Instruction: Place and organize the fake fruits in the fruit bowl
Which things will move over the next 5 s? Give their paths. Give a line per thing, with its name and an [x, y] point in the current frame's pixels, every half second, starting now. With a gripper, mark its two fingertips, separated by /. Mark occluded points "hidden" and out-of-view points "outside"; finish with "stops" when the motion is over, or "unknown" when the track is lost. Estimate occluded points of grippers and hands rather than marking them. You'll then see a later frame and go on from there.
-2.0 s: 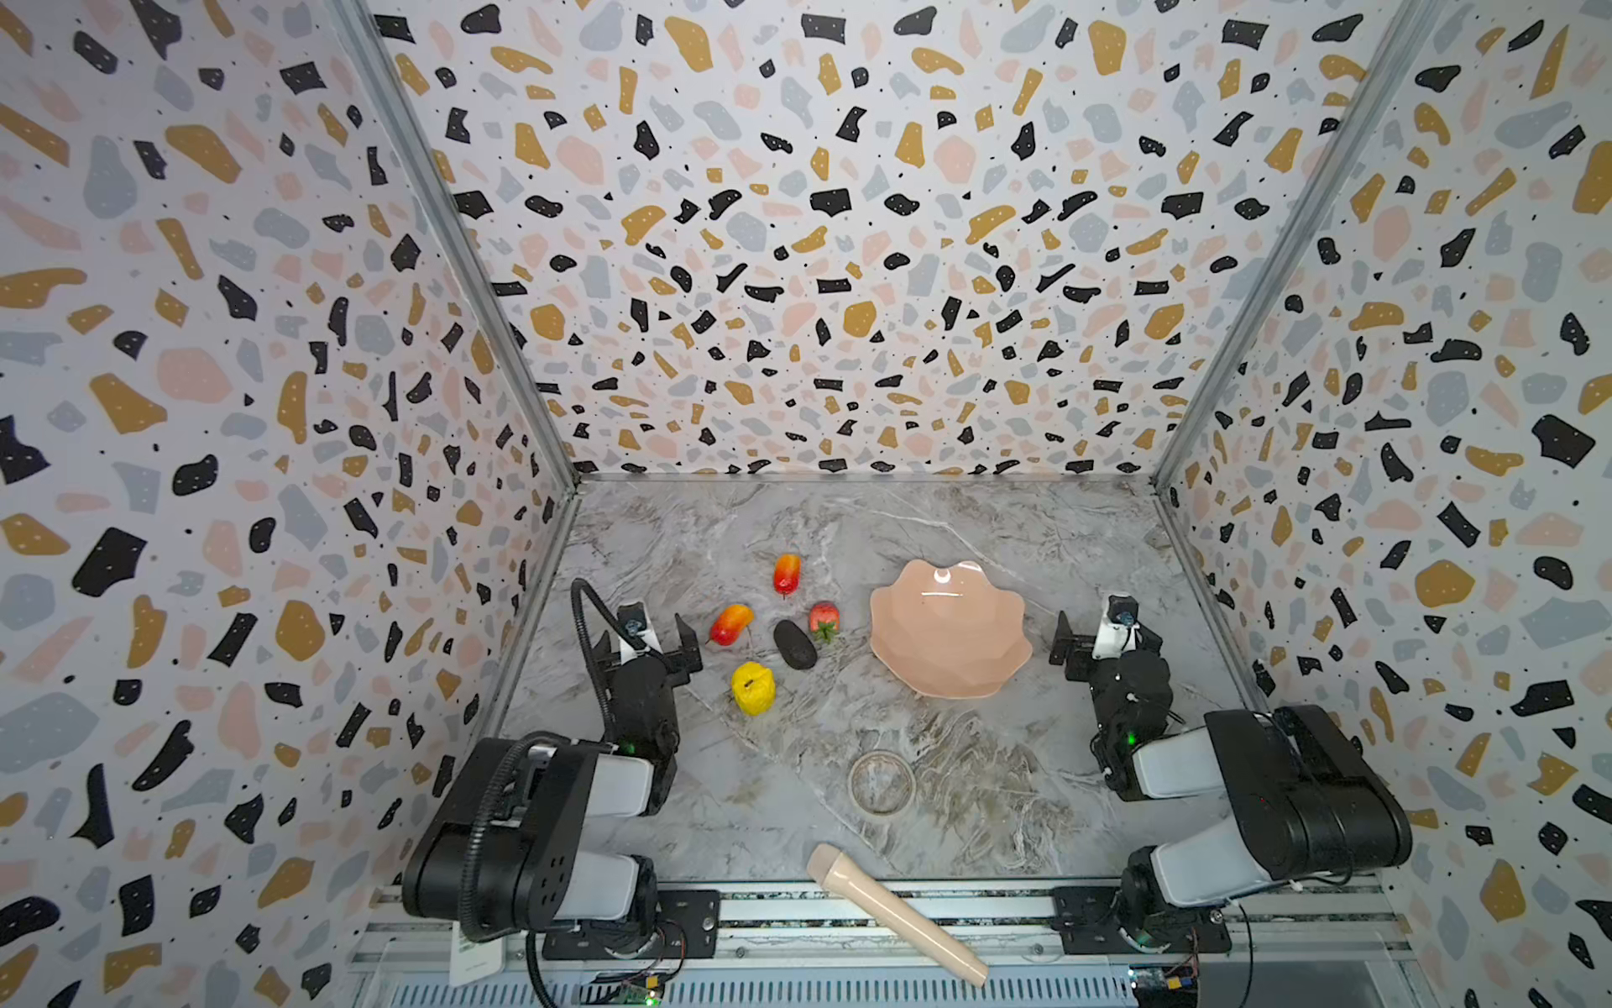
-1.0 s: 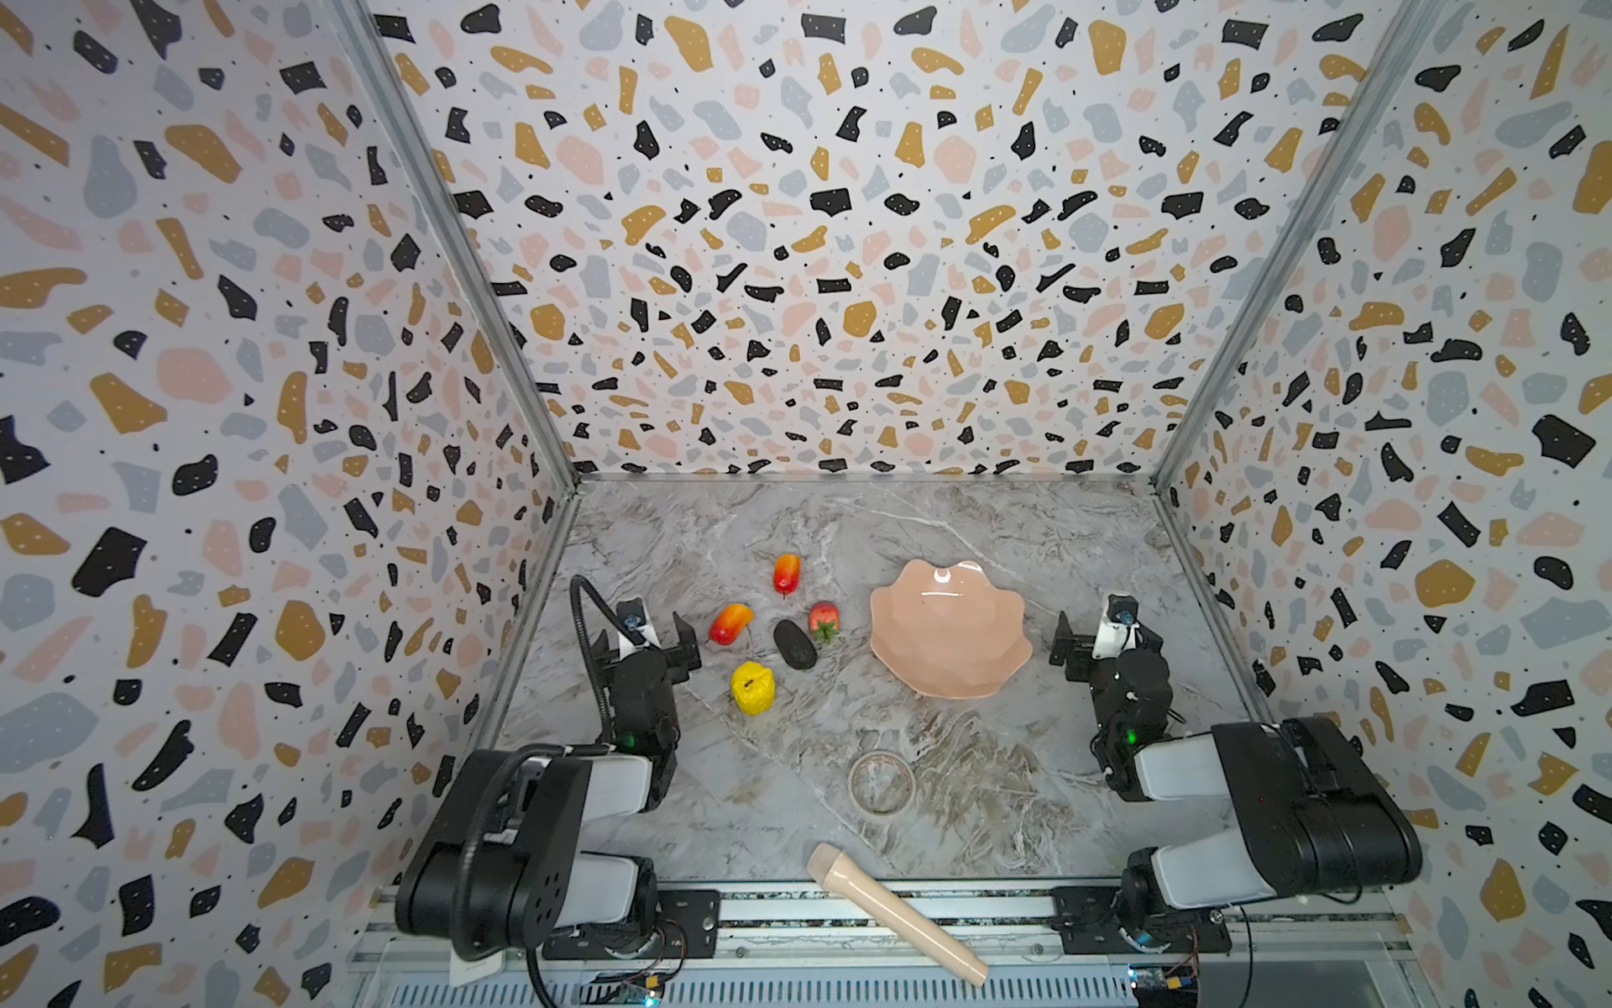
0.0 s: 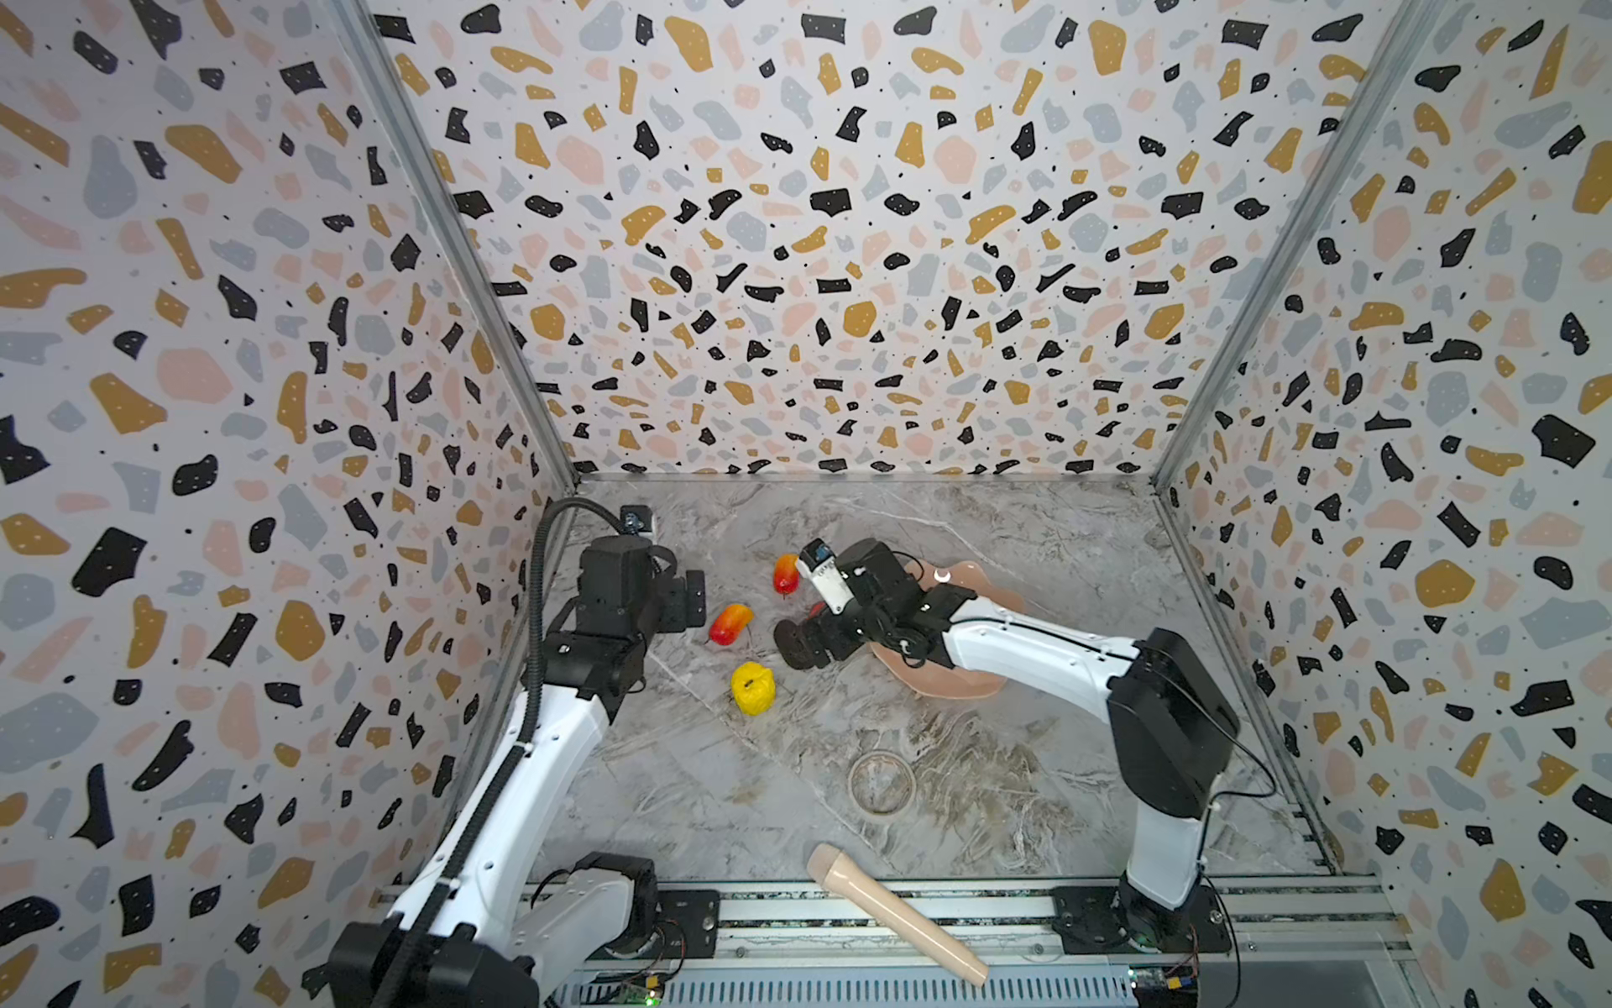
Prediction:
dark avocado: [793, 643] [793, 643] [794, 642] [796, 638] hidden [947, 643] stops
right gripper: [806, 640]/[831, 615] [773, 655]/[803, 630] [779, 656]/[804, 636] [810, 640]/[835, 621] [925, 607]/[951, 592] [931, 645]/[956, 630] [925, 646]/[964, 631] [855, 612]/[896, 591] [781, 629]/[816, 605] [794, 625]/[828, 605] [806, 623]/[831, 605]

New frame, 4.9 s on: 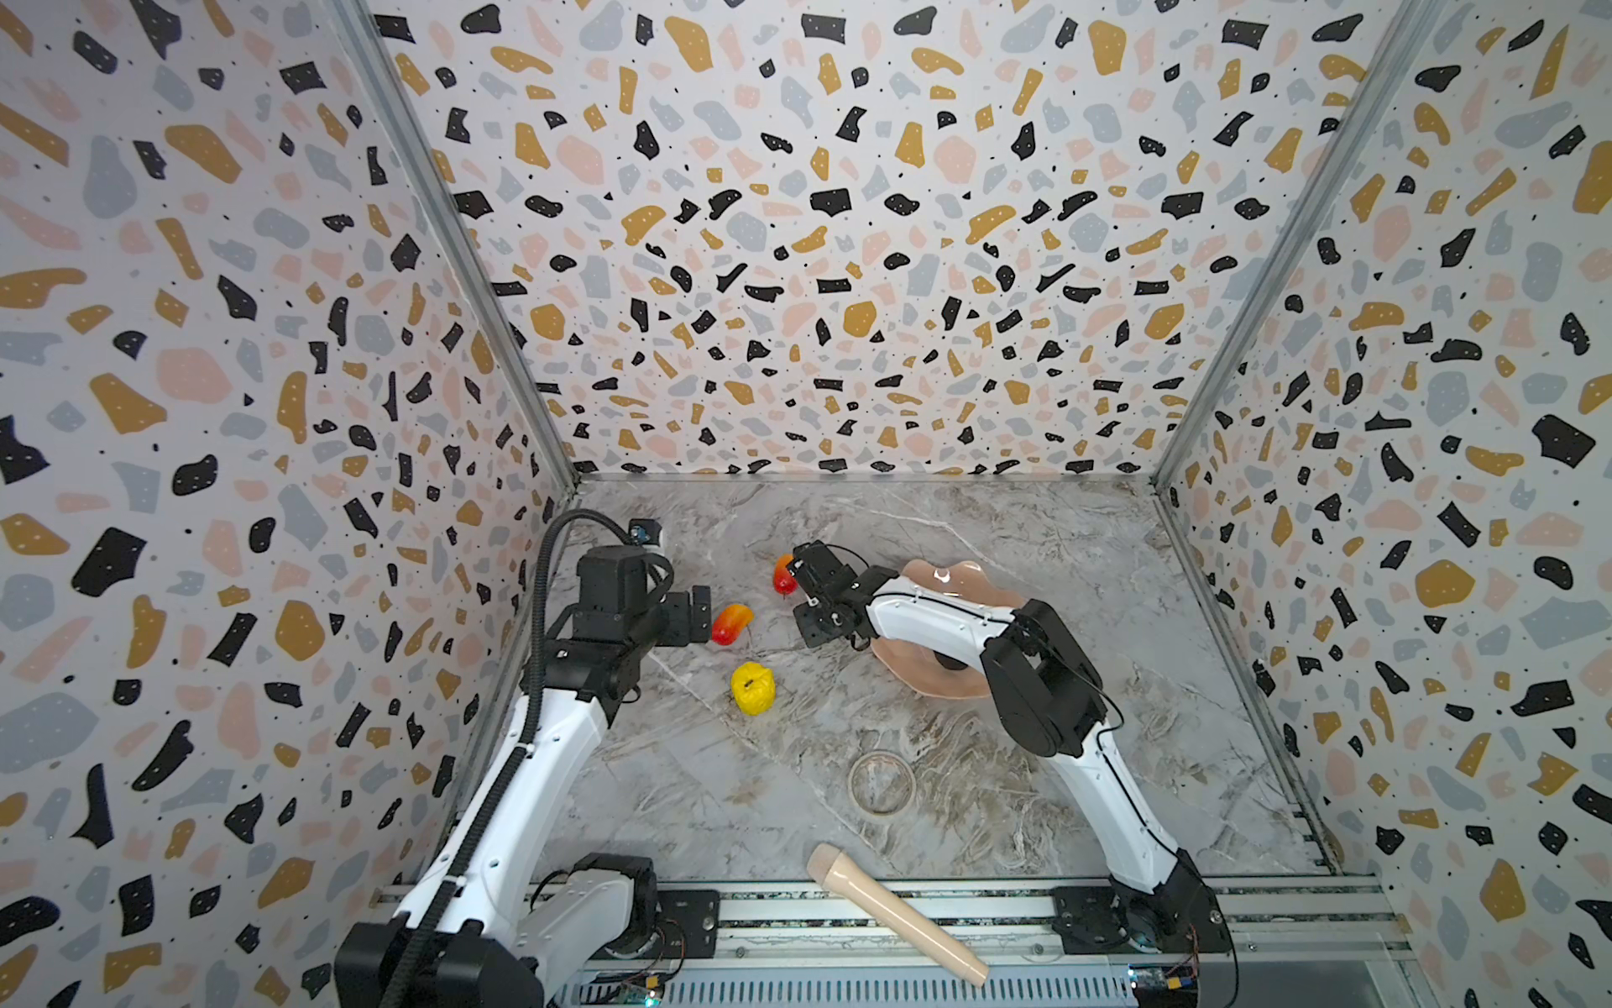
red strawberry: hidden [846, 577] [972, 612] hidden hidden [985, 640] hidden [985, 640] [985, 640] hidden [985, 640]
yellow apple: [753, 685] [753, 685] [753, 685] [753, 685] [753, 685] [753, 685] [753, 685] hidden [771, 683] [831, 628] [913, 620]
right gripper: [801, 627]/[826, 610] [836, 595]/[861, 575] [960, 622]/[985, 607] [967, 644]/[992, 626] [963, 647]/[1002, 627] [922, 608]/[965, 590] [764, 685]/[790, 651] [732, 698]/[767, 669] [744, 688]/[779, 666] [809, 627]/[845, 612] [890, 618]/[928, 605]

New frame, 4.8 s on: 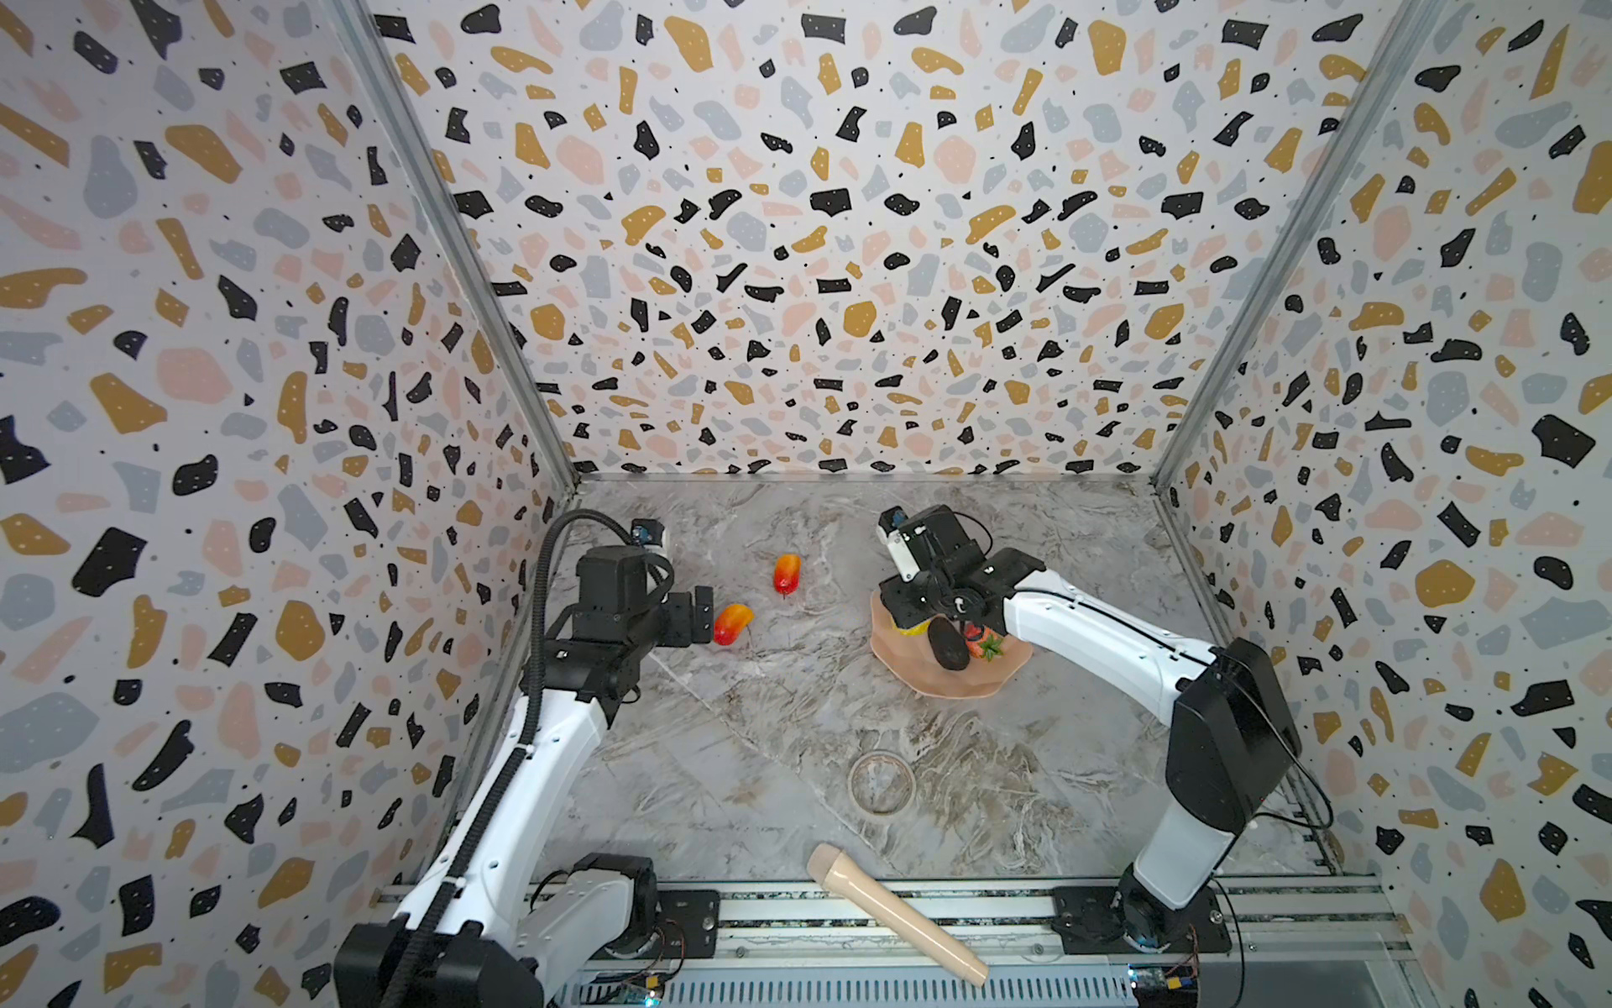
red-orange mango: [786, 572] [786, 572] [786, 572] [786, 572] [786, 572] [786, 572] hidden hidden [768, 575] [767, 576] [814, 544]
right gripper: [889, 612]/[927, 600] [892, 628]/[930, 616] [890, 639]/[934, 624] [866, 605]/[915, 587] [806, 571]/[844, 555] [765, 570]/[793, 551] [763, 583]/[785, 561] [767, 580]/[782, 559] [758, 581]/[775, 561] [758, 585]/[774, 565] [809, 557]/[826, 537]

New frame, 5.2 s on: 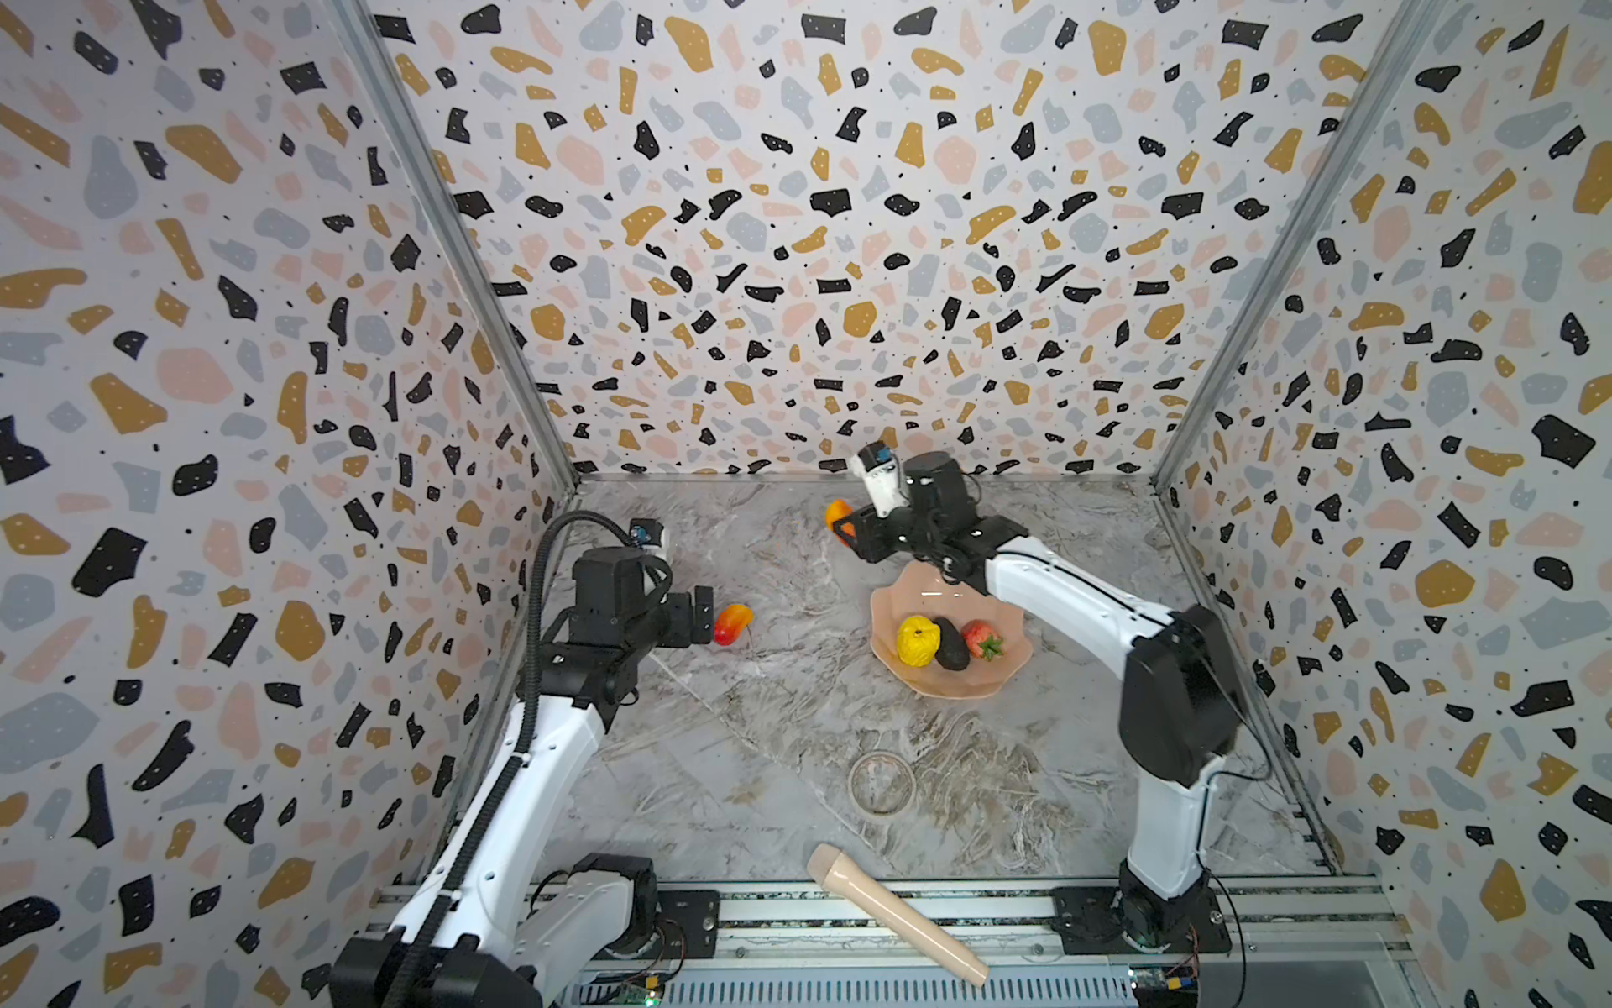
red-orange mango: [844, 522] [977, 559] [972, 585] [971, 599] [966, 597] [962, 607] hidden hidden [962, 607] stops
right gripper: [841, 537]/[859, 517] [972, 575]/[990, 554] [967, 597]/[975, 575] [966, 611]/[971, 586] [965, 607]/[964, 577] [954, 616]/[934, 566] [849, 611]/[853, 572] [759, 610]/[780, 580] [728, 624]/[737, 592] [714, 635]/[722, 602] [718, 637]/[730, 607]

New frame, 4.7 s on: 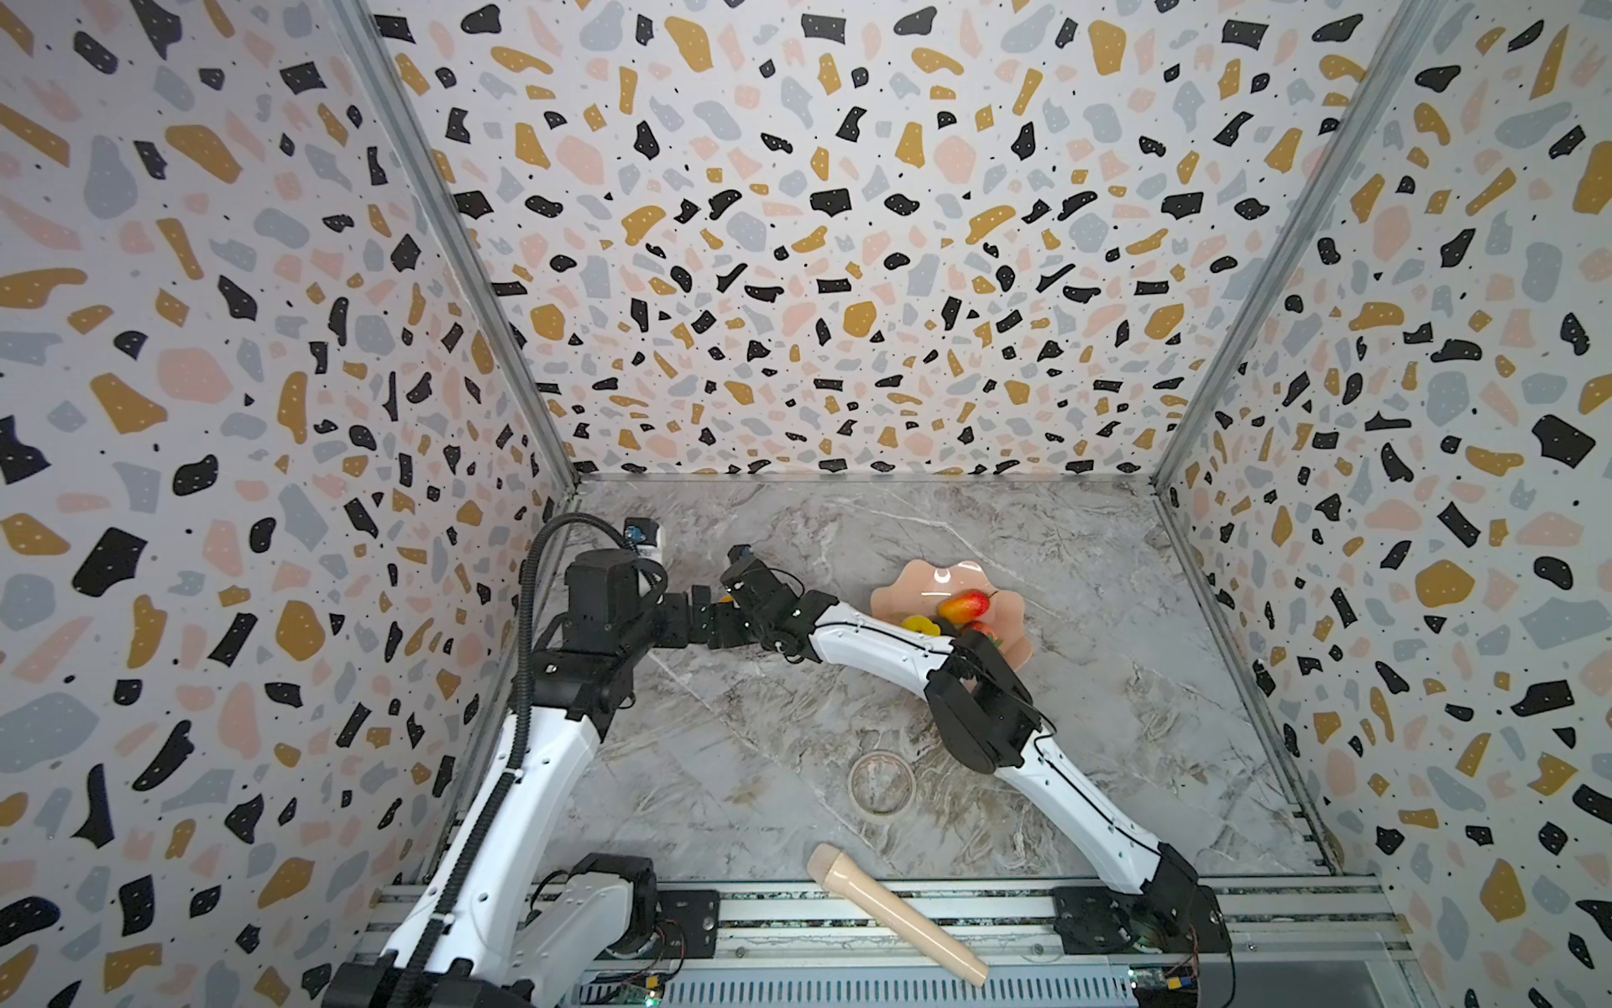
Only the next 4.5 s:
red-orange mango: [730, 617] [735, 617] [816, 569] [921, 524] [931, 569] [932, 598] stops
left gripper: [683, 592]/[705, 592] [683, 592]/[705, 592] [683, 592]/[705, 592] [683, 592]/[705, 592] [683, 592]/[705, 592] [683, 592]/[705, 592] [678, 590]/[704, 588] [641, 605]/[689, 597] [587, 641]/[661, 621] [577, 653]/[652, 630]
right gripper: [713, 638]/[723, 605] [723, 636]/[736, 608] [807, 588]/[827, 564] [915, 543]/[938, 520] [929, 583]/[947, 561] [933, 602]/[955, 581] [956, 583]/[998, 568] [1011, 597]/[1076, 592] [1052, 636]/[1132, 640] [1050, 625]/[1131, 633]

